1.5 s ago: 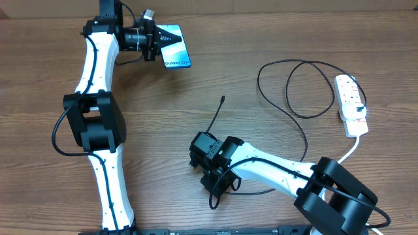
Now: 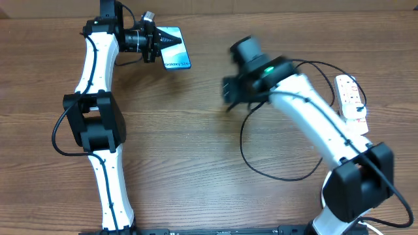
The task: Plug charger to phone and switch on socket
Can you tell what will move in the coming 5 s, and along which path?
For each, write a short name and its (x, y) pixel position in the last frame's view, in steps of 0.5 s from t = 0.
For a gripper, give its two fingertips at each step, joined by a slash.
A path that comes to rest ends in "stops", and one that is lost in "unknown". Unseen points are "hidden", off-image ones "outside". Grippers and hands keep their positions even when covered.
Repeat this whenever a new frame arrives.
Galaxy smartphone: (174, 48) (173, 47) (172, 46) (170, 46) (167, 45) stops
black charging cable: (296, 110) (295, 110) (294, 111) (293, 111) (293, 112) (293, 112) (293, 112) (291, 112) (288, 112) (285, 113) (285, 113)
robot's left gripper: (179, 42)/(179, 42) (180, 41)/(180, 41) (180, 40)/(180, 40) (175, 39)/(175, 39) (174, 39)/(174, 39) (174, 39)/(174, 39) (174, 39)/(174, 39) (174, 39)/(174, 39) (174, 39)/(174, 39) (174, 39)/(174, 39) (169, 39)/(169, 39)
robot's right gripper: (231, 93)/(253, 93) (249, 103)/(268, 107) (221, 141)/(236, 139) (226, 136)/(243, 132) (238, 98)/(256, 101) (230, 97)/(249, 100) (235, 90)/(256, 96) (233, 96)/(251, 101) (199, 130)/(214, 125) (214, 91)/(227, 91) (211, 92)/(223, 92)

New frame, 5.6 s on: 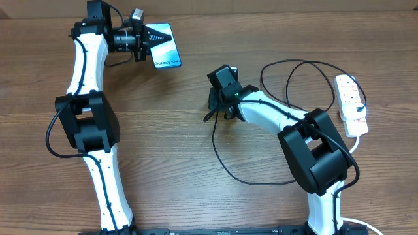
Galaxy smartphone: (163, 46) (163, 46) (163, 46) (163, 44) (165, 41) (180, 44) (191, 47) (192, 45) (191, 43) (160, 39) (163, 40)
robot's left gripper: (169, 39)/(169, 39) (169, 39)/(169, 39) (169, 40)/(169, 40) (170, 38)/(170, 38) (173, 34)/(173, 34) (190, 37)/(190, 37) (200, 41)/(200, 41) (200, 37)/(200, 37) (198, 36)/(198, 36) (167, 33)/(167, 33) (171, 34)/(171, 34)
robot's right gripper: (215, 99)/(225, 99) (222, 98)/(224, 98) (225, 99)/(228, 99) (222, 102)/(222, 102) (218, 93)/(218, 93) (204, 100)/(204, 100) (201, 93)/(201, 93) (199, 83)/(199, 83) (201, 89)/(203, 91) (202, 90)/(221, 93) (208, 83)/(230, 85)

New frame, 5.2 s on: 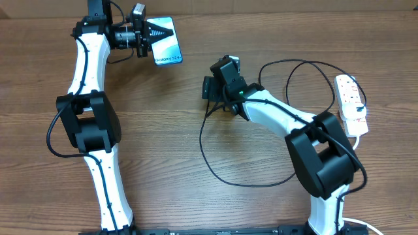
Galaxy smartphone: (165, 40) (165, 40) (165, 40) (165, 40) (165, 40) (165, 40) (168, 37) (178, 37) (186, 37) (184, 34) (183, 34)
robot's left gripper: (171, 34)/(171, 34) (171, 34)/(171, 34) (171, 34)/(171, 34) (171, 34)/(171, 34) (171, 34)/(171, 34) (171, 34)/(171, 34) (172, 28)/(172, 28) (189, 31)/(189, 31) (194, 30)/(194, 30) (190, 27)/(190, 27) (190, 27)/(190, 27)
robot's right gripper: (206, 86)/(228, 88) (201, 91)/(225, 92) (199, 88)/(225, 90) (209, 90)/(217, 91) (206, 95)/(209, 96) (207, 102)/(207, 102) (195, 83)/(195, 83) (188, 76)/(188, 76) (188, 76)/(188, 76) (190, 73)/(190, 73) (190, 72)/(190, 72)

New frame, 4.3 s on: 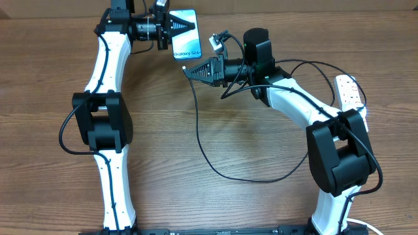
robot's right gripper: (189, 75)/(189, 75) (190, 73)/(190, 73) (190, 70)/(190, 70) (191, 67)/(191, 67) (190, 69)/(190, 69) (190, 68)/(190, 68) (190, 67)/(190, 67) (190, 64)/(190, 64) (190, 62)/(190, 62) stops

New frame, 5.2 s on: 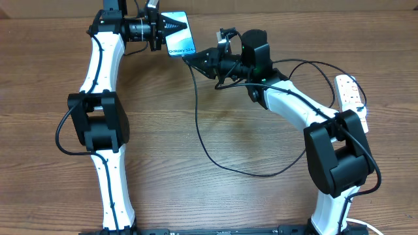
Galaxy smartphone: (178, 34) (177, 33) (179, 33) (197, 40) (178, 35) (159, 34) stops
black charging cable: (274, 106) (271, 106) (270, 106) (270, 111) (270, 111) (270, 111) (270, 111) (270, 111) (270, 111) (270, 112) (279, 118)
robot's left gripper: (186, 28)/(186, 28) (186, 28)/(186, 28) (188, 29)/(188, 29) (205, 34)/(205, 34) (183, 29)/(183, 29) (167, 28)/(167, 28) stops
robot's right gripper: (188, 59)/(188, 59) (184, 59)/(184, 59) (185, 58)/(185, 58) (194, 42)/(203, 55) (194, 70)/(207, 79) (192, 91)/(197, 92) (185, 80)/(198, 79) (185, 88)/(197, 86) (185, 90)/(193, 88) (189, 92)/(189, 92) (208, 107)/(208, 107)

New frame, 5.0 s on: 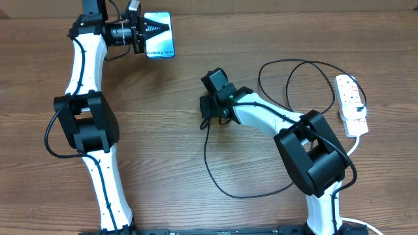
Galaxy smartphone: (159, 35) (159, 35) (159, 35) (162, 39) (168, 46) (170, 51) (187, 54) (193, 55) stops
robot's left gripper: (167, 29)/(167, 29) (167, 29)/(167, 29) (167, 30)/(167, 30) (167, 29)/(167, 29) (182, 33)/(182, 33) (169, 46)/(169, 46) (204, 51)/(204, 51) (203, 51)/(203, 51) (203, 50)/(203, 50) stops
robot's right gripper: (208, 107)/(208, 107) (205, 108)/(211, 106) (207, 105)/(207, 105) (200, 87)/(200, 87) (183, 92)/(183, 92) (199, 121)/(199, 121) (199, 115)/(199, 115) (187, 108)/(187, 108) (188, 97)/(188, 97) (191, 104)/(191, 104) (194, 97)/(194, 97)

